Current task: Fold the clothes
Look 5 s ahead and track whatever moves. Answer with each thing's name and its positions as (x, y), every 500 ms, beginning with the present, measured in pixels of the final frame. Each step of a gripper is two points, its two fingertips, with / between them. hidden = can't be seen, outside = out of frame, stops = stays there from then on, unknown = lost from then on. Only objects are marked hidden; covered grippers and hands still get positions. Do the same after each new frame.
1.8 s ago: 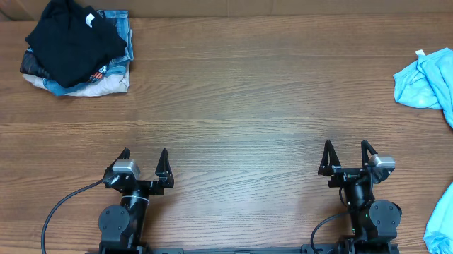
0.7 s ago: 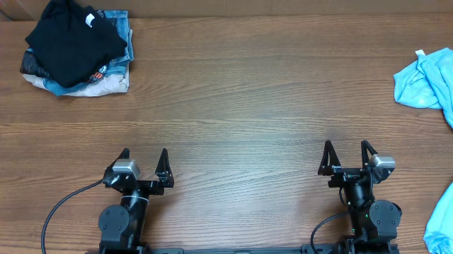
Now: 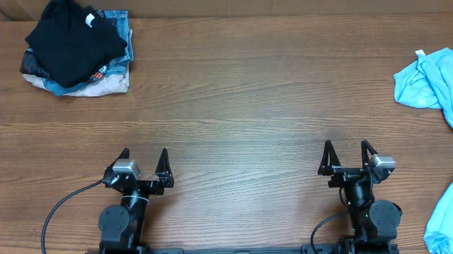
light blue printed T-shirt: (440, 106) (440, 106) (440, 106) (440, 106) (440, 106) (440, 106) (440, 106) (398, 105) (346, 105) (294, 104) (294, 104)
robot's right gripper: (328, 143)/(362, 142) (304, 159)/(324, 144) (326, 134)/(361, 119) (405, 33)/(445, 49) (421, 54)/outside (404, 72)/(430, 86) (402, 84)/(414, 91) (372, 77)/(372, 77) (239, 87)/(240, 87) (212, 80)/(233, 82) (283, 49)/(309, 56)

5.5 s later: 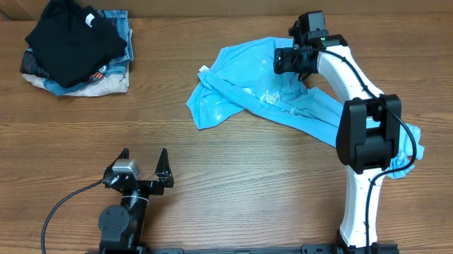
light blue printed T-shirt: (294, 104) (294, 104) (294, 104) (295, 106) (297, 108) (290, 116) (285, 123) (281, 128) stops
robot's left gripper: (129, 150)/(164, 149) (129, 150)/(164, 149) (129, 150)/(164, 149) (129, 150)/(164, 149) (129, 150)/(164, 149) (129, 150)/(164, 149) (129, 150)/(164, 149) (129, 150)/(164, 149) (142, 140)/(175, 150) (149, 141)/(183, 142) (176, 152)/(204, 142)
robot's right gripper: (275, 65)/(300, 65) (279, 66)/(292, 66) (287, 54)/(292, 54) (276, 57)/(276, 57) (262, 62)/(262, 62) (230, 93)/(230, 93) (212, 114)/(240, 111) (320, 67)/(348, 79) (359, 61)/(399, 79) (365, 62)/(404, 85) (386, 63)/(427, 89)

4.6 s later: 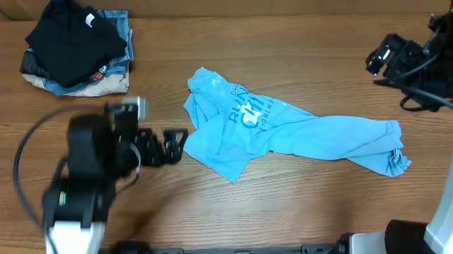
robot's left gripper: (152, 132)/(186, 130) (178, 155)/(208, 146) (171, 147)/(202, 141) (172, 143)/(202, 138) (177, 142)/(208, 142) (178, 142)/(200, 143) (190, 142)/(190, 142) stops
robot's right gripper: (369, 63)/(407, 86) (402, 63)/(440, 93) (423, 76)/outside (421, 81)/outside (422, 81)/outside (423, 81)/outside (442, 95)/outside (399, 111)/(418, 144) (379, 119)/(395, 147) (374, 124)/(387, 147) (381, 122)/(393, 145)

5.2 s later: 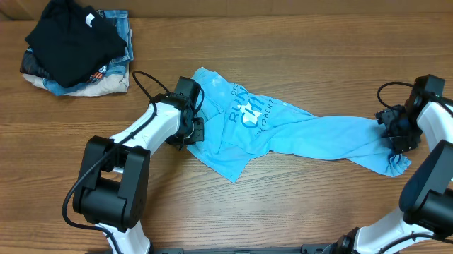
light blue printed T-shirt: (280, 129) (280, 129) (280, 129) (280, 129) (280, 129) (280, 129) (280, 129) (281, 130) (285, 130) (295, 128) (304, 126)
robot's left gripper: (191, 141)/(192, 141) (191, 141)/(192, 141) (191, 141)/(192, 141) (191, 144)/(191, 144) (192, 135)/(192, 135) (192, 138)/(192, 138) (191, 138)/(192, 138) (191, 140)/(191, 140) (188, 129)/(189, 129) (179, 94)/(179, 94) (147, 80)/(148, 80)
robot's right gripper: (380, 125)/(392, 148) (384, 130)/(394, 149) (386, 139)/(390, 148) (398, 137)/(398, 137) (380, 118)/(392, 137) (374, 128)/(386, 146) (383, 136)/(390, 148) (388, 149)/(389, 149) (411, 132)/(411, 133) (428, 108)/(428, 108) outside

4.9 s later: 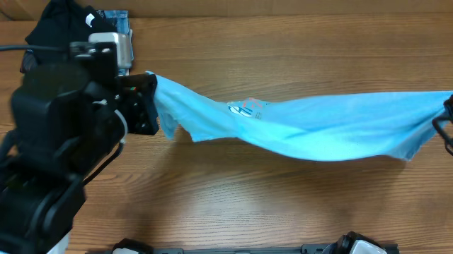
light blue printed T-shirt: (304, 123) (299, 144) (290, 85) (290, 13) (282, 62) (285, 66) stops
robot's left gripper: (151, 79)/(151, 79) (115, 59)/(115, 59) outside outside (182, 66)/(182, 66) (188, 92)/(207, 89) (199, 103)/(219, 101) (211, 115)/(228, 115) (201, 108)/(220, 108) (194, 113)/(214, 112) (202, 111)/(202, 111)
robot's right gripper: outside outside outside outside (429, 78)/(432, 82) (416, 76)/(443, 108) (399, 93)/(426, 123) (379, 97)/(405, 125) (376, 97)/(403, 124) (373, 101)/(400, 128) (376, 97)/(401, 122)

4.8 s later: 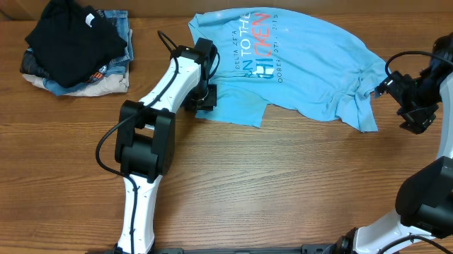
light blue printed T-shirt: (285, 66) (285, 66) (285, 66) (285, 69) (285, 72) (283, 78) (279, 89) (276, 102) (273, 112) (277, 120) (280, 127)
robot's left gripper: (198, 111)/(206, 111) (202, 111)/(202, 111) (202, 112)/(202, 112) (202, 112)/(202, 111) (200, 115)/(201, 115) (187, 137)/(187, 137) (170, 151)/(170, 151) (160, 177)/(161, 177) (169, 203)/(169, 203) (170, 209)/(170, 209) (163, 210)/(176, 209)
robot's right gripper: (375, 98)/(401, 124) (367, 112)/(389, 134) (365, 114)/(381, 132) (360, 124)/(373, 140) (370, 132)/(371, 133) (391, 151)/(391, 151) (397, 157)/(397, 157) (402, 153)/(402, 153) (406, 156)/(406, 156) (418, 165)/(418, 165) (412, 147)/(424, 177)

